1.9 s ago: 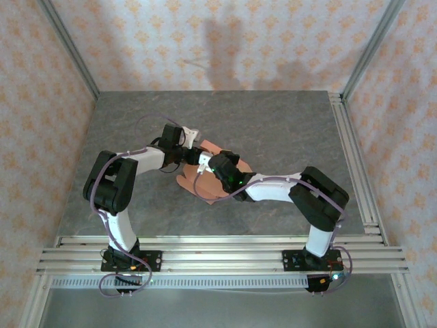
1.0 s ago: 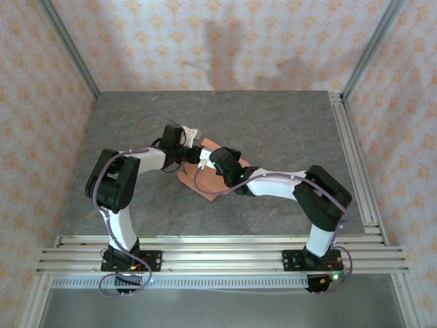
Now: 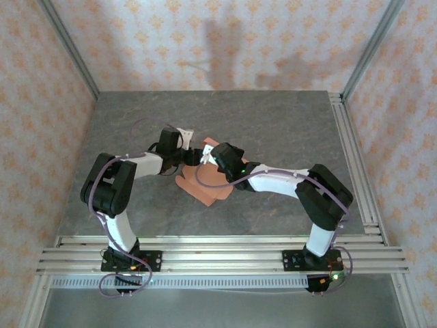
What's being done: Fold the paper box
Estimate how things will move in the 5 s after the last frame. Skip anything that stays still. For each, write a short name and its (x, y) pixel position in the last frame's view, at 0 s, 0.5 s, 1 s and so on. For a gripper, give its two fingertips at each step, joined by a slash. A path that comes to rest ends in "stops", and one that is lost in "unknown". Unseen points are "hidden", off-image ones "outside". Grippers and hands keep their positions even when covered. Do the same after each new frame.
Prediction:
salmon-pink paper box: (212, 172) (212, 172) (212, 171) (212, 171) (210, 169) (211, 168) (221, 176) stops
robot's left gripper: (195, 154)/(205, 155) (193, 154)/(204, 156) (195, 152)/(205, 153) (200, 152)/(204, 152) (201, 152)/(203, 152) (201, 151)/(203, 152) (210, 155)/(212, 156) (212, 156)/(214, 157) (212, 158)/(216, 160) (214, 159)/(215, 159) (210, 160)/(216, 163)
robot's right gripper: (228, 150)/(228, 150) (230, 149)/(230, 149) (225, 149)/(225, 149) (223, 150)/(223, 150) (216, 159)/(220, 147) (216, 154)/(231, 141) (236, 128)/(250, 128) (225, 149)/(235, 150) (222, 150)/(231, 152) stops

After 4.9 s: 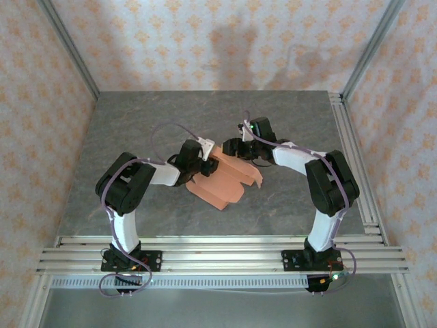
salmon-pink paper box: (224, 178) (224, 177) (223, 177) (224, 177) (225, 177) (225, 177) (224, 176) (222, 176) (227, 169) (225, 149) (223, 137)
robot's left gripper: (211, 158)/(217, 161) (211, 155)/(217, 158) (212, 155)/(216, 157) (216, 156)/(217, 156) (220, 157)/(220, 158) (224, 154)/(225, 155) (223, 153)/(224, 154) (222, 153)/(224, 153) (223, 151)/(223, 151) (211, 138)/(212, 138) (214, 131)/(214, 131)
robot's right gripper: (222, 150)/(231, 152) (222, 150)/(230, 153) (222, 151)/(230, 154) (222, 149)/(230, 152) (238, 138)/(247, 142) (231, 152)/(237, 154) (228, 150)/(233, 152) (227, 150)/(232, 152) (232, 146)/(241, 149) (267, 141)/(275, 147) (248, 133)/(251, 138)

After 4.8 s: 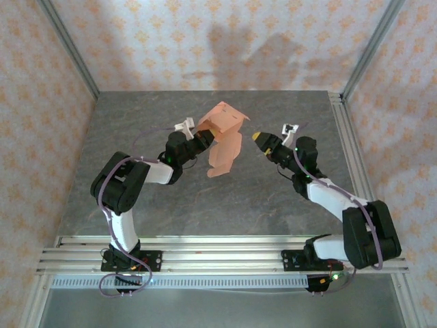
salmon-pink paper box: (223, 136) (224, 140) (224, 143) (225, 146) (224, 145) (220, 145) (217, 148) (216, 149) (216, 150) (218, 151) (220, 153)
robot's left gripper: (214, 132)/(214, 132) (215, 131)/(215, 131) (212, 135)/(212, 135) (211, 135)/(212, 135) (210, 133)/(211, 133) (203, 135)/(203, 135) (197, 138)/(197, 138) stops
robot's right gripper: (254, 136)/(259, 141) (238, 127)/(240, 130) (238, 135)/(240, 137) (240, 136)/(242, 138) (243, 135)/(250, 140) (247, 129)/(259, 132) (215, 119)/(228, 120) (215, 119)/(227, 121) (216, 123)/(222, 124) (216, 123)/(221, 124) (224, 123)/(238, 124)

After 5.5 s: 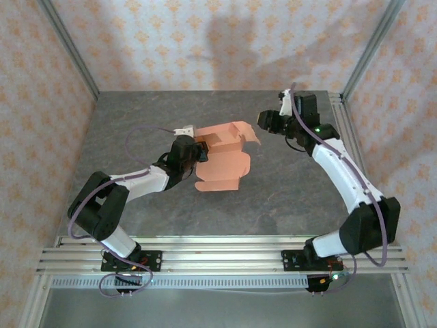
robot's right gripper: (259, 119)/(267, 120) (243, 135)/(246, 134) (234, 137)/(238, 135) (230, 140)/(235, 136) (231, 138)/(237, 134) (232, 135)/(238, 132) (232, 133)/(238, 130) (233, 129)/(234, 129) (233, 127)/(233, 127) (231, 127)/(231, 127) (217, 131)/(231, 124)

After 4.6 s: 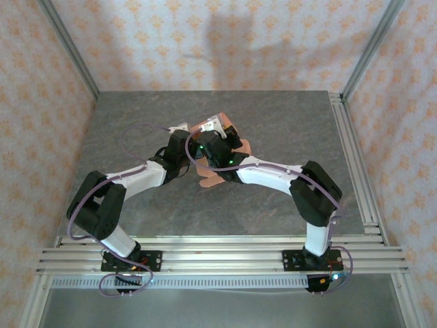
salmon-pink paper box: (220, 149) (221, 150) (220, 149) (208, 142) (202, 138) (204, 141) (204, 152) (204, 159) (204, 159) (203, 159) (212, 152)
robot's left gripper: (200, 144)/(200, 144) (203, 141)/(204, 141) (207, 141)/(208, 141) (196, 151)/(196, 150) (198, 151)/(198, 151) (197, 156)/(197, 156) (198, 178)/(198, 177) (197, 190)/(203, 169) (177, 185)/(185, 162) (157, 177)/(167, 155) (160, 174)/(172, 154)
robot's right gripper: (230, 127)/(230, 127) (215, 134)/(232, 124) (243, 134)/(261, 128) (250, 142)/(267, 140) (222, 157)/(241, 153) (218, 146)/(239, 142) (219, 141)/(240, 137) (222, 141)/(243, 136) (215, 150)/(237, 143) (207, 169)/(230, 163) (229, 161)/(251, 154)

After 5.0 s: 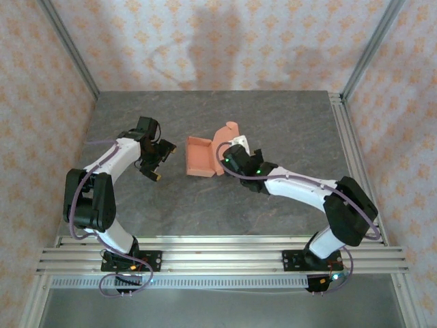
salmon-pink paper box: (212, 152) (220, 152) (227, 153) (226, 153) (220, 154) (209, 156) (199, 158) (197, 159) (197, 160) (197, 156) (198, 150)
robot's left gripper: (160, 174)/(172, 154) (160, 169)/(174, 150) (187, 110)/(207, 105) (196, 129)/(217, 132) (186, 144)/(202, 144) (176, 155)/(191, 151) (174, 165)/(188, 159) (174, 164)/(188, 159) (172, 158)/(187, 152) (158, 146)/(178, 138) (153, 138)/(173, 135)
robot's right gripper: (230, 160)/(252, 154) (233, 148)/(256, 141) (243, 148)/(264, 150) (245, 147)/(266, 149) (245, 148)/(266, 150) (242, 153)/(261, 160) (232, 161)/(243, 167) (221, 152)/(230, 156) (217, 153)/(219, 154) (221, 146)/(221, 146) (220, 136)/(220, 136)

